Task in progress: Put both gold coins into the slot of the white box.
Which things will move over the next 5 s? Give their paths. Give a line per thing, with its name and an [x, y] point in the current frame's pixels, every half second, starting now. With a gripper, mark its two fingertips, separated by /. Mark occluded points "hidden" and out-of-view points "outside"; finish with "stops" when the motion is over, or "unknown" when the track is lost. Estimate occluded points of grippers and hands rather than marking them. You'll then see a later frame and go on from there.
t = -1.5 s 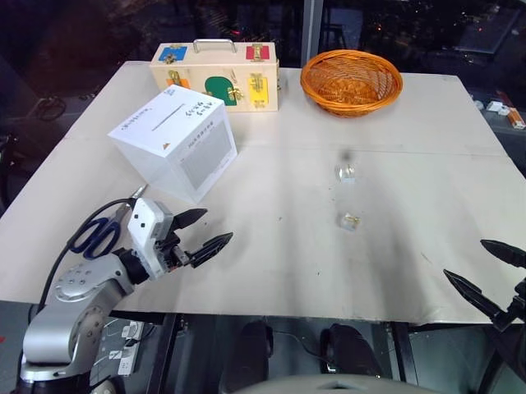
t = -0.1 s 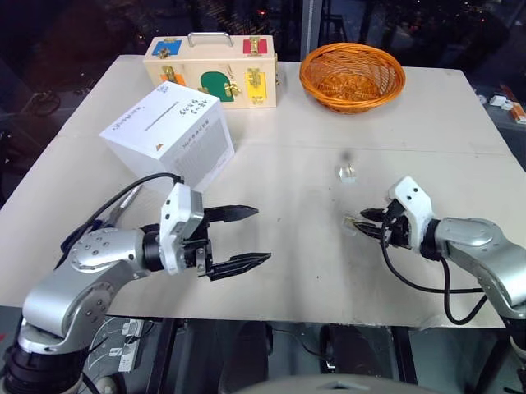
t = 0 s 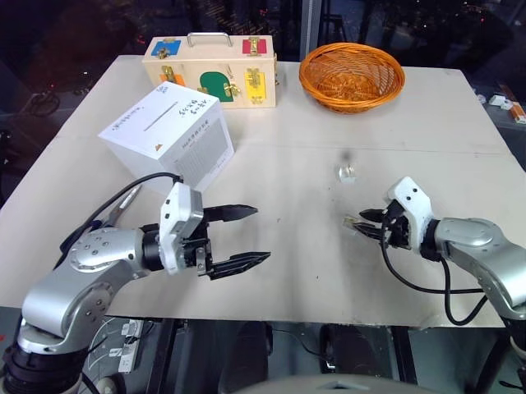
gold coin: [350, 219] [349, 215] [349, 211] [336, 195] [316, 195] [313, 200] [310, 210] [309, 207] [308, 208] [307, 208] [268, 163]
left gripper: [258, 210]/[270, 254] [260, 204]/[274, 243] [262, 199]/[277, 233] [279, 188]/[289, 211] [307, 186]/[310, 199] [311, 189]/[312, 201] [309, 199]/[310, 205] [304, 202]/[305, 211] [302, 203]/[306, 213] [302, 203]/[307, 213] [264, 161]/[267, 166]
right gripper: [359, 213]/[352, 224] [356, 212]/[350, 219] [352, 211]/[349, 214] [341, 195]/[337, 200] [322, 193]/[317, 201] [318, 198]/[313, 207] [316, 207]/[311, 215] [316, 205]/[311, 213] [314, 206]/[310, 214] [312, 207]/[308, 216] [320, 171]/[305, 212]

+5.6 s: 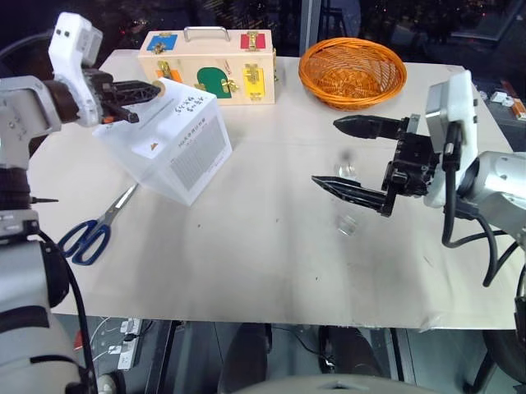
gold coin: [158, 89] [152, 105] hidden hidden hidden hidden hidden hidden hidden hidden hidden
gold coin: [348, 169] [348, 169] [347, 168] [340, 165] [341, 160] [342, 155] [333, 149] [306, 161] [305, 162] [286, 146] [224, 129]
left gripper: [159, 88]/[161, 90] [153, 107]/[155, 109] [171, 115]/[175, 120] [246, 140]/[258, 161] [250, 150]/[262, 170] [253, 160]/[266, 180] [263, 163]/[274, 178] [295, 158]/[298, 164] [298, 157]/[304, 164] [281, 141]/[286, 147] [221, 125]/[225, 129]
right gripper: [333, 123]/[311, 177] [335, 126]/[312, 180] [339, 129]/[316, 175] [351, 153]/[330, 167] [349, 153]/[335, 163] [347, 152]/[339, 159] [335, 149]/[332, 154] [312, 159]/[307, 168] [311, 160]/[304, 170] [307, 155]/[296, 184] [314, 135]/[298, 179]

